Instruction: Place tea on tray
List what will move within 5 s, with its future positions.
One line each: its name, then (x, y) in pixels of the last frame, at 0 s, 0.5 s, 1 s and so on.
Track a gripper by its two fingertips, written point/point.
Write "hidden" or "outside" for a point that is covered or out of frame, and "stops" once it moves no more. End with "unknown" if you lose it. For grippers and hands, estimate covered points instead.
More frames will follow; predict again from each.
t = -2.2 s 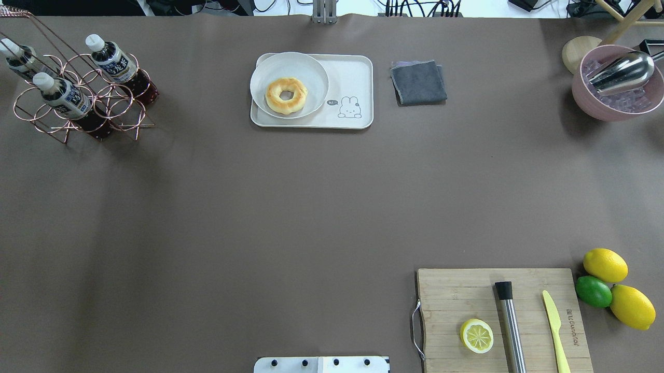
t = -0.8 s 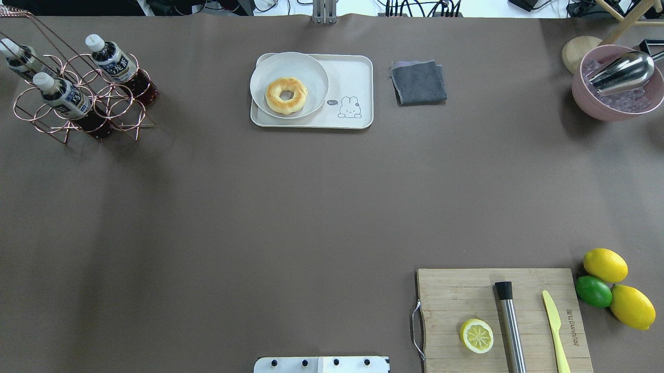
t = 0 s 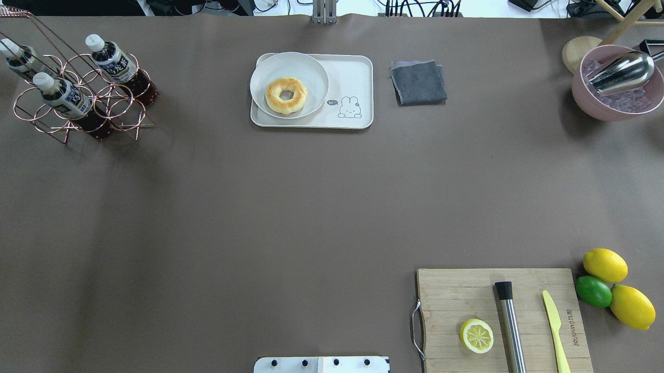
robot's left gripper: outside outside outside outside outside outside outside outside outside outside outside/(45, 102)

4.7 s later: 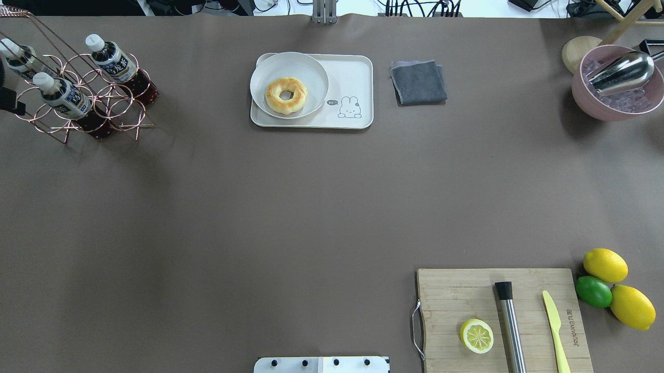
tea bottle with white cap: (75, 107) (75, 107) (75, 107) (75, 107) (75, 107) (75, 107) (69, 100) (62, 92) (48, 91) (33, 90) (119, 127)
robot's left gripper: outside/(28, 110) (3, 94)/(50, 93) (18, 83)/(63, 83) (27, 80)/(68, 81) (37, 82)/(61, 83) (39, 81)/(55, 82) (30, 69)/(46, 70) outside/(4, 44) outside outside/(3, 64) (82, 120)/(103, 117)

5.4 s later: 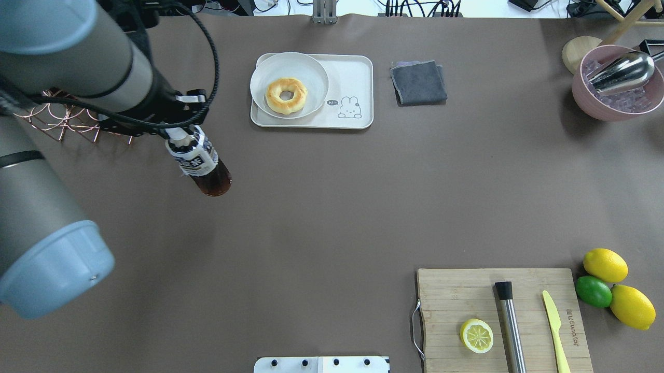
tea bottle with white cap: (199, 161) (257, 172) (299, 190) (325, 211) stops
robot's left gripper: (168, 133)/(189, 129) (252, 150)/(271, 145) (299, 177)/(317, 173) (314, 197)/(331, 193) (314, 201)/(332, 198) (312, 200)/(331, 196) (300, 195)/(344, 187) (287, 173)/(340, 167) (228, 141)/(279, 142) (199, 132)/(247, 138) (136, 145)/(183, 152)

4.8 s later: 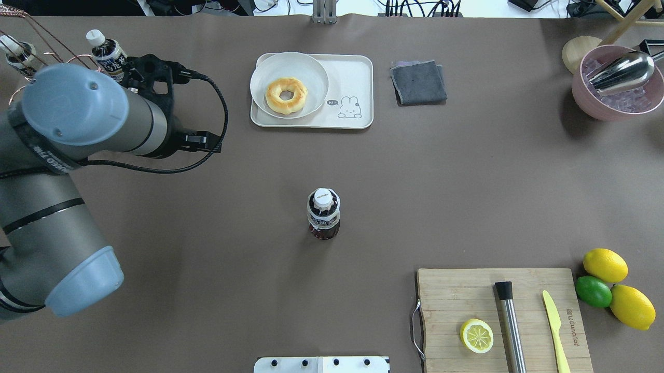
tea bottle with white cap: (324, 213) (324, 213) (324, 213) (324, 213) (324, 213) (324, 213) (324, 213) (324, 213) (324, 213) (325, 213) (327, 195)
robot's left gripper: (161, 143)/(208, 149) (82, 138)/(131, 147) outside/(39, 137) outside outside outside outside stops
robot's right gripper: outside (587, 87)/(629, 85) (450, 97)/(495, 98) (397, 134)/(443, 129) (342, 156)/(390, 153) (298, 165)/(350, 166) (299, 176)/(349, 174) (299, 187)/(349, 185) (300, 200)/(344, 197) (309, 200)/(333, 198) (311, 180)/(329, 179)

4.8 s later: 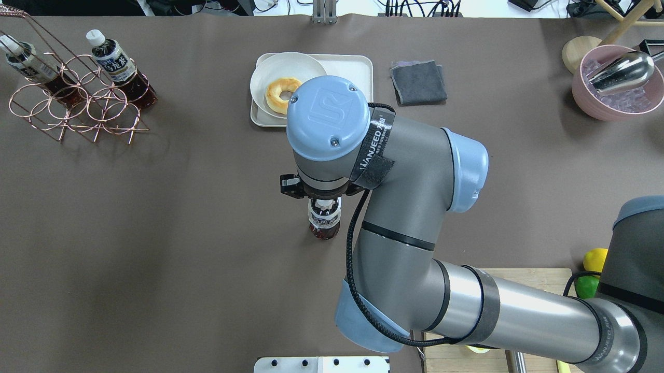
tea bottle with white cap: (325, 213) (330, 153) (338, 95) (352, 71) (358, 62) (354, 66) stops
robot's right gripper: (312, 194)/(329, 193) (317, 132)/(335, 131) (328, 62)/(344, 62) (347, 35)/(362, 35) (348, 37)/(363, 37) (343, 42)/(358, 42) (332, 40)/(364, 39) (338, 39)/(385, 39) (445, 87)/(496, 78) (623, 114)/outside outside

